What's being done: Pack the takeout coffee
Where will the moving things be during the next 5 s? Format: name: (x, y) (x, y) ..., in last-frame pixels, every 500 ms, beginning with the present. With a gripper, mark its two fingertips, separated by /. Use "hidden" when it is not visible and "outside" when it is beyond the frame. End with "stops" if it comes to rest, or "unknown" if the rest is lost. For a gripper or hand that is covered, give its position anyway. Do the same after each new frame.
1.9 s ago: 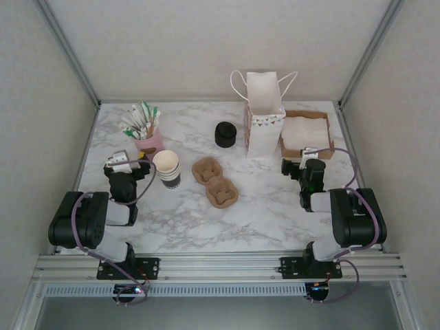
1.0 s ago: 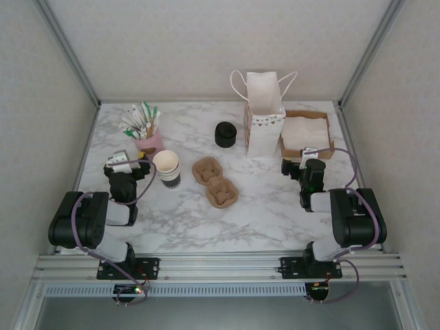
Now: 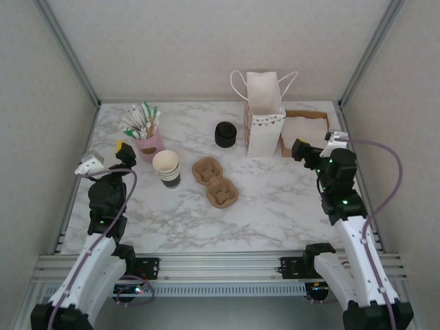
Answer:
paper coffee cup: (167, 166) (167, 166) (167, 166) (167, 166) (167, 166) (165, 164) (166, 150) (182, 141) (229, 177) (240, 211) (230, 215)
robot's left gripper: (95, 153)/(118, 141) (109, 152)/(128, 137) (132, 152)/(148, 141) (148, 159)/(158, 155) (152, 161)/(157, 160) (152, 161)/(153, 161) (151, 149)/(151, 149) (162, 134)/(162, 134) (225, 168)/(226, 169) (231, 202)/(232, 202) (220, 204)/(221, 204)
robot's right gripper: (300, 140)/(326, 145) (297, 157)/(320, 166) (285, 164)/(306, 173) (259, 172)/(278, 176) (239, 181)/(258, 178) (239, 181)/(258, 178) (242, 176)/(264, 174) (262, 164)/(288, 167) (284, 161)/(310, 172) (288, 166)/(313, 178) (285, 165)/(308, 177)

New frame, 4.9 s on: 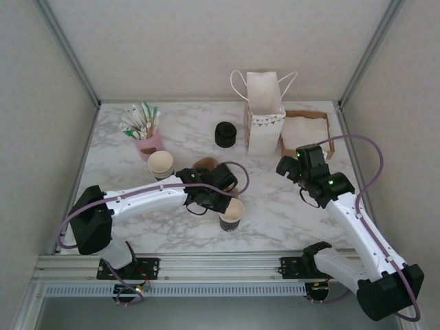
robot's left gripper: (222, 204)/(222, 204) (211, 197)/(226, 202) (187, 158)/(211, 157) (160, 156)/(182, 151) (157, 158)/(179, 152) (159, 159)/(180, 153) stops
robot's right gripper: (285, 165)/(309, 177) (283, 165)/(306, 176) (252, 165)/(275, 167) (208, 148)/(229, 142) (211, 132)/(231, 127) (219, 131)/(238, 127) (219, 130)/(238, 128) (219, 130)/(237, 128) stops

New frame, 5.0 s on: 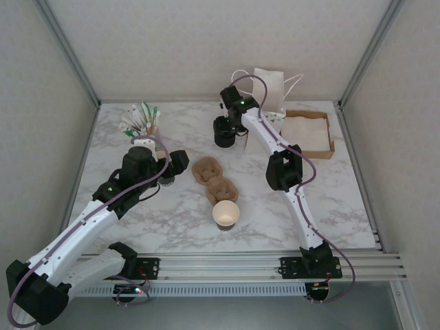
robot's left gripper: (161, 159)/(183, 153) (161, 158)/(183, 152) (163, 158)/(184, 153) (163, 158)/(184, 153) (163, 159)/(185, 153) (164, 159)/(185, 153) (164, 159)/(185, 153) (164, 158)/(186, 152) (164, 158)/(186, 152) (171, 157)/(190, 152) (191, 135)/(203, 131)

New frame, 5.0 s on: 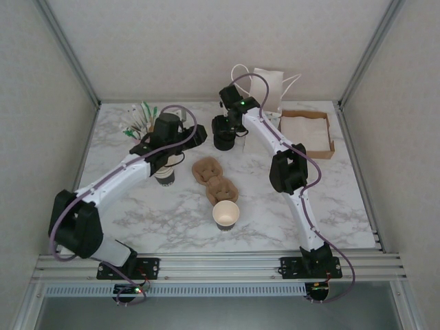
robot's left gripper: (191, 135)/(203, 131) (201, 132)/(208, 129) (206, 135)/(211, 132) stops

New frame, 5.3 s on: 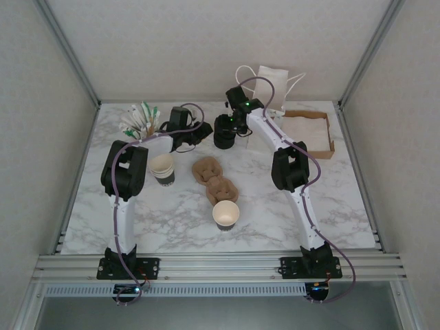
black cup lid: (224, 132) (224, 132) (223, 132) (223, 131) (223, 128) (223, 126) (226, 122) (237, 141) (238, 182) (231, 204) (229, 209)
robot's left gripper: (208, 134)/(212, 131) (209, 137)/(213, 133) (209, 136)/(213, 133) (209, 137)/(213, 133) (208, 139)/(212, 135) (208, 139)/(212, 135) (203, 126)/(212, 118) (185, 120)/(199, 108) (180, 139)/(197, 135) (176, 158)/(192, 158) (178, 159)/(195, 158)
robot's right gripper: (219, 130)/(234, 131) (218, 130)/(233, 131) (218, 130)/(233, 131) (218, 130)/(233, 131) (219, 129)/(234, 130) (218, 125)/(233, 126) (220, 118)/(236, 119) (229, 133)/(246, 132) (230, 179)/(246, 174) (225, 204)/(240, 194) (224, 209)/(238, 198)

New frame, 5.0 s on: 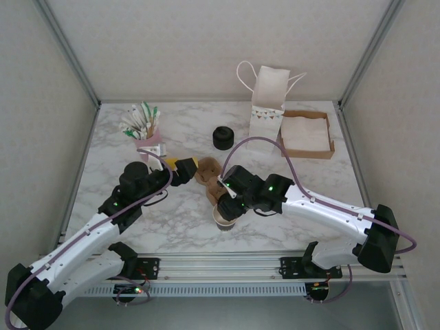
black cup lid: (229, 209) (226, 214) stops
robot's right gripper: (224, 209)/(238, 198) (221, 216)/(234, 203) (219, 215)/(232, 202) (218, 216)/(231, 203) (220, 218)/(233, 205) (219, 217)/(232, 204) (218, 219)/(231, 205) (221, 217)/(235, 204) stops

